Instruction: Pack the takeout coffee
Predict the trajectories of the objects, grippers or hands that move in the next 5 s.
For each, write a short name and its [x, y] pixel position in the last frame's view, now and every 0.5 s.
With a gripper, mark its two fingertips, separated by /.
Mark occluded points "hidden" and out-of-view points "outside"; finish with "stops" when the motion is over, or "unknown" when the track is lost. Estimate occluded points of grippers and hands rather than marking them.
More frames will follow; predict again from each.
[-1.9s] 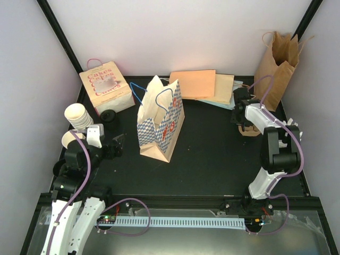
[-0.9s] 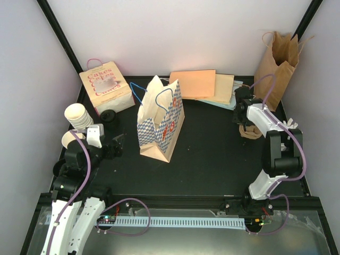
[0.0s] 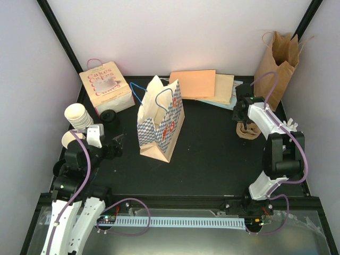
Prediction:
robot's right gripper: [242, 119]/[246, 119] [243, 118]/[247, 119] [248, 106]/[251, 107] [222, 120]/[225, 120] [230, 125]/[235, 125] [237, 118]/[245, 120] [236, 120]/[243, 122] [237, 122]/[242, 123] [239, 122]/[243, 123] stops

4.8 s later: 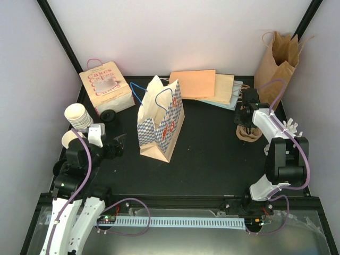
robot's right gripper: [242, 122]/[245, 123] [240, 121]/[241, 122] [239, 121]/[242, 122] [237, 121]/[242, 122] [235, 122]/[243, 125] [235, 123]/[242, 125] [236, 124]/[241, 126] [238, 124]/[242, 124] [240, 119]/[244, 120] [241, 118]/[246, 119] [235, 124]/[244, 126]

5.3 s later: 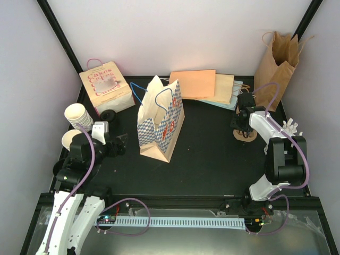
brown pulp cup carrier: [245, 122] [245, 122] [246, 122] [246, 123] [246, 120] [247, 119] [247, 120] [245, 121] [240, 120] [219, 132] [209, 138]
robot's right gripper: [235, 125]/[242, 127] [235, 125]/[241, 127] [235, 126]/[240, 127] [238, 126]/[240, 126] [240, 123]/[241, 123] [241, 121]/[243, 121] [236, 124]/[239, 125] [234, 125]/[237, 126] [231, 117]/[234, 117] [198, 146]/[210, 143] [206, 139]/[220, 138]

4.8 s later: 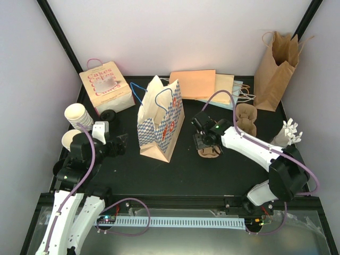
brown pulp cup carrier: [209, 138] [206, 138] [196, 140] [197, 139] [197, 140] [194, 140] stops
robot's right gripper: [199, 142]/[212, 139] [205, 142]/[222, 144] [186, 157]/[199, 156] [193, 139]/[207, 135] [193, 139]/[206, 134] [189, 141]/[201, 134] [186, 137]/[199, 128] [188, 138]/[202, 126] [189, 147]/[201, 135] stops

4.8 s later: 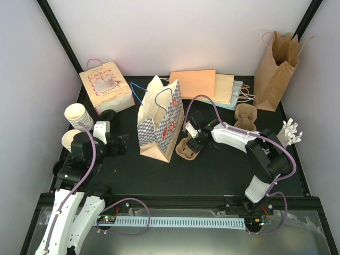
brown pulp cup carrier: [193, 141] [194, 141] [194, 141] [194, 140] [194, 140] [194, 139] [194, 138] [196, 134] [201, 130] [204, 127] [204, 127]
robot's left gripper: [110, 135]/[129, 136] [110, 135]/[129, 136] [110, 135]/[129, 136] [110, 135]/[129, 136] [110, 135]/[129, 136] [110, 135]/[129, 136] [110, 135]/[129, 136] [110, 135]/[129, 136] [109, 130]/[128, 131] [121, 103]/[137, 105] [136, 105]/[148, 107]
robot's right gripper: [191, 147]/[201, 138] [190, 145]/[199, 135] [190, 146]/[198, 137] [191, 143]/[197, 137] [190, 141]/[198, 133] [191, 144]/[197, 138] [191, 141]/[197, 136] [193, 136]/[199, 131] [198, 132]/[204, 127] [199, 127]/[206, 121] [202, 128]/[209, 121]

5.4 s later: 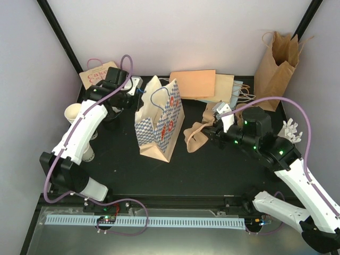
brown pulp cup carrier: [203, 127] [203, 121] [203, 115] [187, 123] [180, 131] [181, 135] [184, 133] [182, 122] [182, 124] [183, 126] [187, 124]
blue checkered paper bag: [159, 120] [160, 121] [161, 123] [161, 127] [161, 127] [162, 129] [164, 129] [165, 128] [168, 132] [172, 135] [174, 135]
robot's left gripper: [141, 104]/[143, 104] [143, 101]/[143, 101] [148, 110]/[148, 110] [151, 112]/[151, 112] [152, 112]/[152, 112] [152, 111]/[152, 111] [153, 110]/[153, 110] [155, 111]/[155, 111] [155, 111]/[155, 111] [158, 113]/[158, 113] [161, 114]/[161, 114]
robot's right gripper: [201, 128]/[207, 122] [201, 124]/[207, 117] [202, 117]/[208, 110] [187, 123]/[189, 117] [180, 131]/[182, 127] [182, 135]/[185, 131] [186, 133]/[189, 130] [183, 117]/[187, 115] [185, 121]/[191, 119] [181, 126]/[187, 123] [189, 119]/[196, 118]

